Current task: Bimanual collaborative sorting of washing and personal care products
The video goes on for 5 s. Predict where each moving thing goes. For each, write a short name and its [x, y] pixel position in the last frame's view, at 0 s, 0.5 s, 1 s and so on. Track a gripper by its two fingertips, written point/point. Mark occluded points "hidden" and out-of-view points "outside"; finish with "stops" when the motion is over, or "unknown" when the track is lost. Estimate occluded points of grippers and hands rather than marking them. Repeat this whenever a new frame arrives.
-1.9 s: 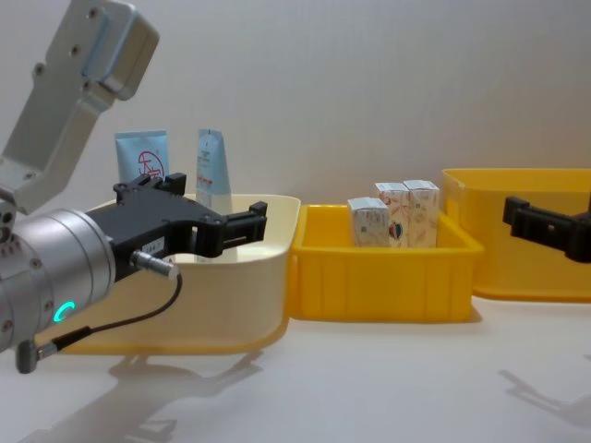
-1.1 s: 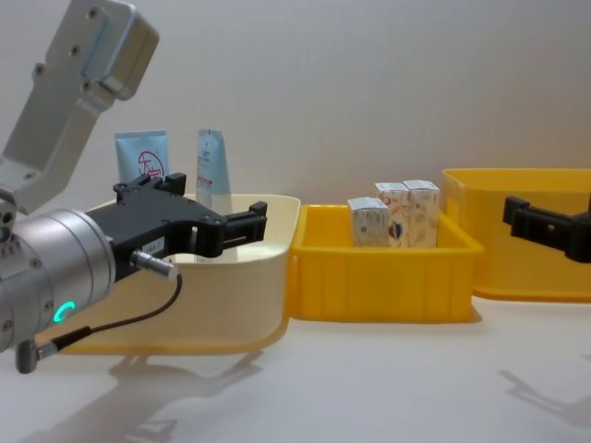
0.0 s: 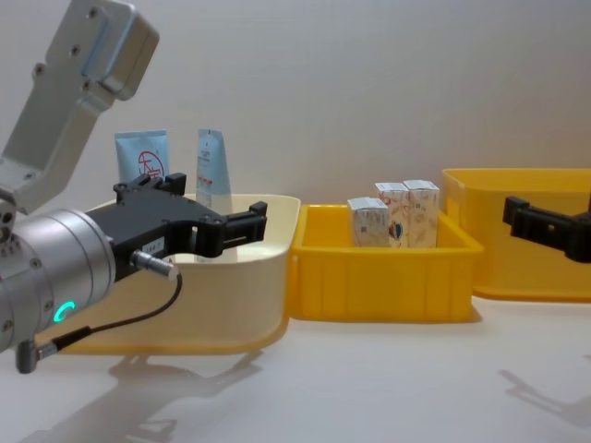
left gripper: [262, 220]/[178, 184] [243, 195]/[159, 161] [224, 171]/[140, 139] [197, 159]/[113, 135] [168, 150]/[84, 136] [162, 145]/[78, 131] stops
right gripper: [509, 212]/[589, 201] [509, 212]/[589, 201] [509, 212]/[589, 201] [509, 212]/[589, 201] [509, 212]/[589, 201] [483, 204]/[565, 189] [408, 209]/[483, 197] [345, 232]/[418, 219] [334, 229]/[405, 214] [339, 217]/[403, 201] [329, 213]/[390, 198]

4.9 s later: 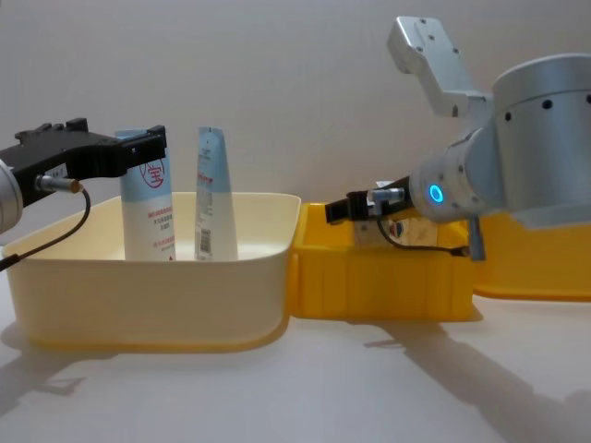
white patterned soap box: [371, 244] [364, 243] [358, 239] [363, 187] [404, 90] [486, 62] [568, 33] hidden hidden hidden hidden
left gripper: [162, 142]/[79, 127] [162, 142]/[79, 127] [162, 142]/[79, 127] [162, 142]/[79, 127] [162, 142]/[79, 127] [162, 142]/[79, 127] [162, 142]/[79, 127] [162, 142]/[79, 127] [162, 142]/[79, 127] [160, 146]/[78, 131] [160, 162]/[82, 145]
right gripper: [329, 213]/[392, 197] [332, 211]/[382, 199] [333, 206]/[377, 197] [340, 151]/[381, 147] [381, 59]/[424, 55] [460, 34]/[500, 31] [538, 9]/[576, 8] [553, 46]/[589, 42] [535, 90]/[589, 86] [529, 106]/[589, 100] [527, 112]/[589, 105]

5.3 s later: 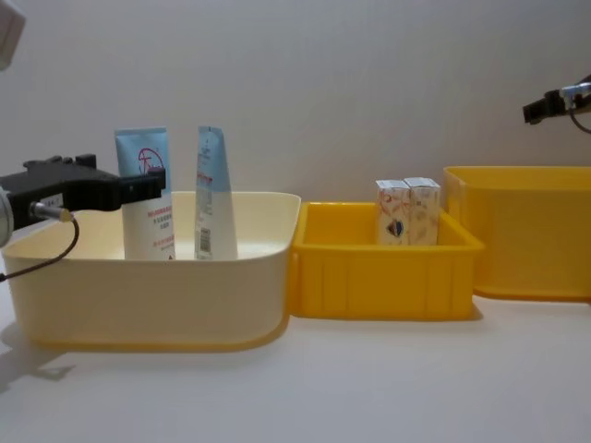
blue and white tube with red logo: [148, 215] [148, 215] [148, 215] [148, 215] [148, 215] [149, 215] [147, 203] [144, 114] hidden hidden hidden
left gripper: [162, 183]/[89, 163] [166, 197]/[98, 179] [171, 203]/[104, 186] [179, 202]/[116, 186] [178, 199]/[130, 187] [169, 196]/[151, 190] [166, 181]/[150, 175] [163, 93]/[145, 89] outside outside outside
right gripper: [526, 113]/[589, 106] [526, 114]/[589, 106] [526, 114]/[589, 106] [526, 114]/[589, 106] [526, 114]/[589, 106] [526, 114]/[589, 106] [526, 114]/[589, 106] [526, 114]/[589, 106] [520, 113]/[585, 104] [511, 110]/[574, 100] [485, 102]/[545, 91]

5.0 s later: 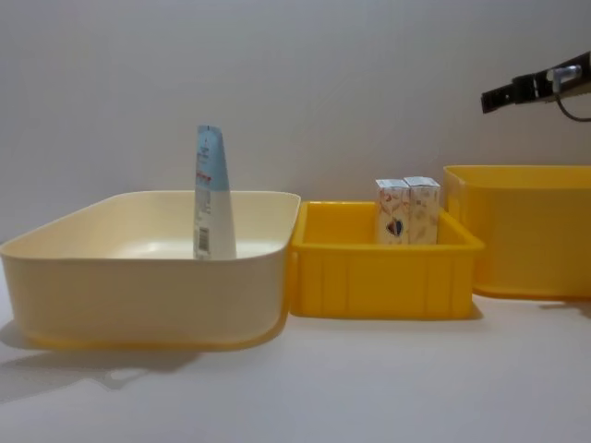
right gripper: [485, 102]/[545, 91] [455, 96]/[508, 81] [414, 84]/[465, 69] [374, 92]/[419, 64] [334, 93]/[373, 55] [295, 79]/[330, 35] [289, 71]/[324, 27] [292, 59]/[331, 18] [287, 40]/[329, 2] [278, 16]/[317, 0] [253, 8]/[291, 0]

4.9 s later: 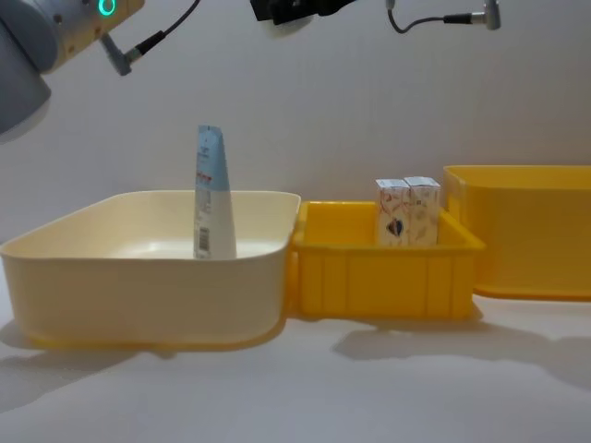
blue and white tube with red logo: [272, 0] [270, 0] [269, 0] [269, 0] [286, 0] [330, 0] [380, 0] [440, 0] [500, 0] [535, 54] [564, 121]
right gripper: [255, 8]/[294, 0] [245, 7]/[283, 0] [246, 5]/[265, 0] [245, 4]/[264, 0] [262, 3]/[283, 0] [306, 1]/[329, 0] [356, 5]/[381, 3] [416, 18]/[444, 11] [477, 31]/[506, 20] [503, 74]/[536, 63] [522, 125]/[557, 114]

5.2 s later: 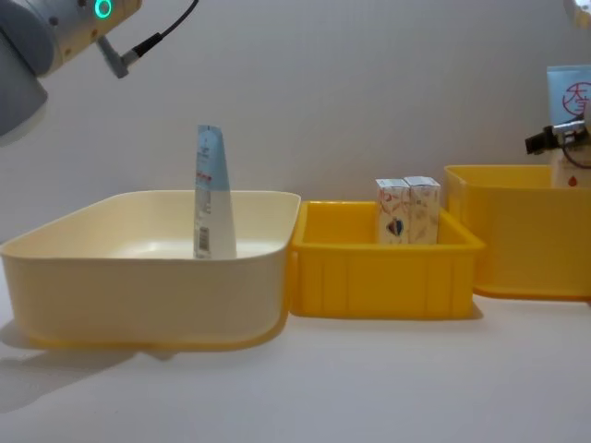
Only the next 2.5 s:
right gripper: [529, 146]/[565, 135] [532, 144]/[569, 134] [536, 130]/[575, 122] [544, 68]/[586, 65] outside outside

